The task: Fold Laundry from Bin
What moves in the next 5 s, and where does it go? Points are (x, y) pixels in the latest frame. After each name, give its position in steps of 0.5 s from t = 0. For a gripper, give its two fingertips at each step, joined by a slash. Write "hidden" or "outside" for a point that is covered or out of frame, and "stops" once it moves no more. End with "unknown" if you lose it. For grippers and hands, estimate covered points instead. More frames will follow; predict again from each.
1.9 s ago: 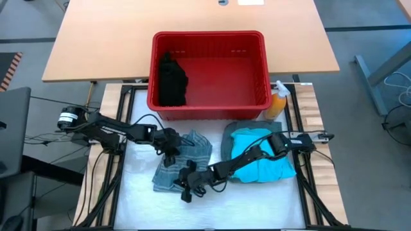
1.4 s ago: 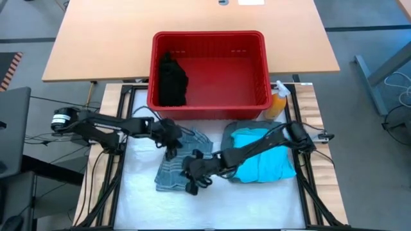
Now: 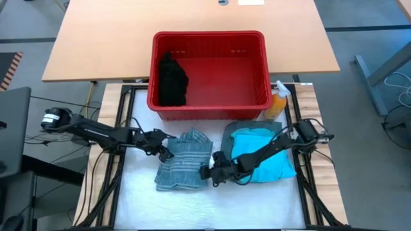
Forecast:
folded blue striped garment: (184, 162) (184, 160) (198, 155) (235, 153) (257, 153) stops
robot's left gripper: (168, 150)/(174, 156) (180, 155)/(184, 160) (194, 157)/(194, 158) (234, 143)/(234, 143) (264, 151)/(264, 151) (256, 142)/(259, 146) (242, 120)/(246, 126) (258, 142)/(259, 149) (249, 131)/(251, 137) (247, 126)/(249, 131) (240, 112)/(241, 120)
robot's right gripper: (199, 171)/(208, 170) (192, 165)/(200, 163) (201, 163)/(202, 162) (244, 155)/(245, 154) (276, 157)/(278, 156) (276, 155)/(278, 153) (276, 153)/(281, 150) (280, 151)/(285, 148) (269, 160)/(269, 160) (259, 163)/(259, 162) (256, 148)/(257, 148)

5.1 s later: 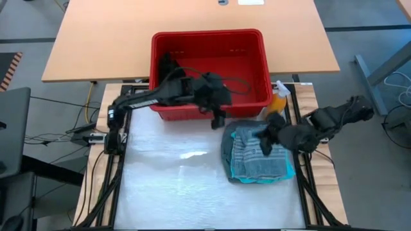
black T-shirt: (172, 81) (172, 81) (172, 81) (172, 81) (172, 86) (172, 108) (171, 130) (170, 147) (167, 152) stops
robot's left gripper: (233, 105)/(233, 113) (186, 60)/(189, 67) (172, 56)/(174, 63) (170, 65)/(171, 71) (173, 72)/(173, 72) (149, 67)/(149, 68) (141, 142)/(141, 142) outside (117, 230)/(117, 230) (124, 228)/(124, 228) (130, 223)/(130, 223)
robot's right gripper: (252, 137)/(253, 136) (245, 94)/(245, 94) (237, 78)/(237, 78) (229, 85)/(229, 85) (226, 80)/(226, 80) (229, 102)/(229, 101) (238, 148)/(237, 147) (221, 172)/(221, 171) (178, 174)/(179, 165) (178, 151)/(179, 142) (180, 148)/(180, 146)

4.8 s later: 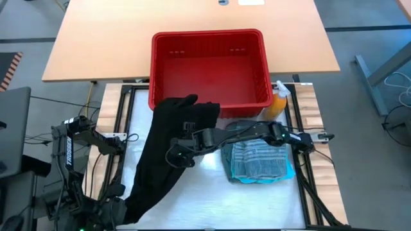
black T-shirt: (168, 153) (171, 151) (179, 148) (190, 145) (198, 143) (191, 145) (196, 177) stops
robot's left gripper: (128, 225)/(128, 225) (136, 218)/(136, 218) (162, 221)/(162, 221) (153, 183)/(153, 183) (142, 92)/(142, 92) (138, 134)/(138, 134) (148, 186)/(148, 186) (144, 199)/(144, 199) (143, 209)/(143, 209) (144, 209)/(144, 209) (146, 207)/(146, 207)
robot's right gripper: (180, 147)/(181, 139) (180, 157)/(180, 156) (224, 173)/(224, 172) (251, 178)/(252, 177) (230, 87)/(230, 87) (229, 165)/(229, 164) (230, 216)/(230, 213) (201, 186)/(202, 180) (183, 174)/(181, 169) (181, 171)/(178, 167) (184, 173)/(180, 169)

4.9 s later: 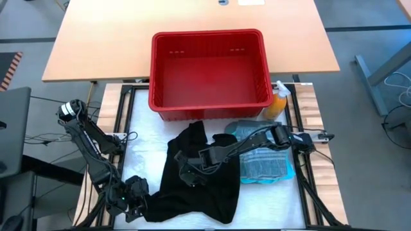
black T-shirt: (196, 178) (196, 178) (195, 173) (194, 168) (193, 161) (201, 141) (209, 137) (228, 133) stops
robot's left gripper: (146, 207)/(146, 207) (145, 208)/(145, 208) (150, 218)/(150, 218) (133, 195)/(133, 195) (133, 183)/(133, 183) (132, 172)/(132, 172) (134, 167)/(132, 173) (161, 166)/(162, 174) (204, 161)/(207, 168) (213, 148)/(216, 155) (217, 150)/(220, 156)
robot's right gripper: (184, 173)/(180, 169) (183, 171)/(182, 169) (186, 161)/(186, 161) (215, 120)/(215, 120) (250, 102)/(250, 102) (256, 76)/(256, 76) (254, 78)/(254, 78) (254, 83)/(254, 83) (254, 80)/(254, 80) (253, 84)/(253, 84) (253, 84)/(253, 84)

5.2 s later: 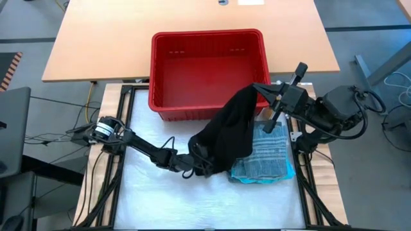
black T-shirt: (227, 134) (226, 132) (171, 127) (166, 169) (181, 171) (195, 154) (202, 129) (200, 121) (198, 126) stops
robot's left gripper: (217, 149)/(219, 154) (202, 143)/(202, 143) (83, 127)/(83, 127) (65, 166)/(65, 166) (80, 201)/(80, 201) (139, 115)/(139, 115) (139, 90)/(139, 90) (145, 77)/(145, 77) (149, 74)/(149, 74) (153, 75)/(153, 75) (154, 77)/(154, 77)
robot's right gripper: (253, 84)/(253, 84) (255, 81)/(255, 81) (276, 79)/(276, 79) (286, 155)/(286, 154) (282, 139)/(282, 139) (253, 106)/(253, 106) (247, 79)/(247, 79) (239, 72)/(242, 70) (242, 127)/(251, 124) (257, 151)/(265, 149) (254, 147)/(264, 146)

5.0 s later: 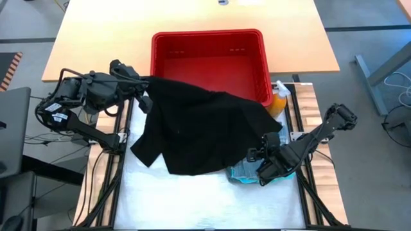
black T-shirt: (198, 126) (198, 126) (193, 116) (194, 92) (202, 82) (210, 85) (217, 89) (214, 99) (207, 94) (189, 135) (187, 178)
robot's left gripper: (154, 77)/(154, 77) (153, 78)/(153, 78) (144, 67)/(144, 67) (118, 45)/(118, 45) (131, 62)/(131, 62) (125, 55)/(125, 55) (115, 96)/(115, 96) (127, 84)/(127, 84) (100, 80)/(100, 80) (75, 125)/(75, 125) (58, 161)/(58, 161)
robot's right gripper: (254, 147)/(264, 146) (252, 144)/(258, 144) (256, 119)/(256, 119) (287, 59)/(287, 59) (269, 98)/(269, 97) (289, 59)/(289, 59) (314, 44)/(314, 43) (318, 43)/(319, 43) (306, 37)/(307, 37) (260, 81)/(260, 81) (279, 137)/(279, 136)

